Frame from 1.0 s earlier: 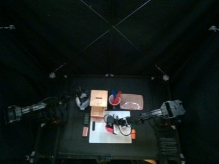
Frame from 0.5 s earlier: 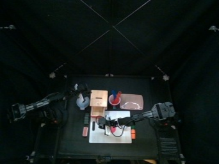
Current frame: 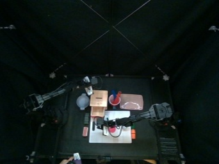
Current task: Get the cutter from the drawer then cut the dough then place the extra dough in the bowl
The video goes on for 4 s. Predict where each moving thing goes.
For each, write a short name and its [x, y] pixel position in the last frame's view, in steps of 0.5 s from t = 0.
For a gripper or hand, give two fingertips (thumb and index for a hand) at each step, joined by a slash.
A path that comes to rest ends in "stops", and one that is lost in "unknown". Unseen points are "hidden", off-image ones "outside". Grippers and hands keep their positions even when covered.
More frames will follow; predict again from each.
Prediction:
left gripper: [91, 95]/[88, 86] [93, 92]/[92, 84] [92, 90]/[93, 83] [92, 91]/[94, 83] [94, 91]/[95, 83] stops
right gripper: [105, 135]/[106, 125] [105, 136]/[106, 125] [103, 134]/[104, 123] [102, 131]/[104, 121] [101, 130]/[103, 119] [101, 130]/[103, 119] stops
hand on the left: [71, 163]/[74, 157] [75, 161]/[72, 152] [78, 160]/[74, 151] [79, 160]/[75, 151] [81, 161]/[78, 151] stops

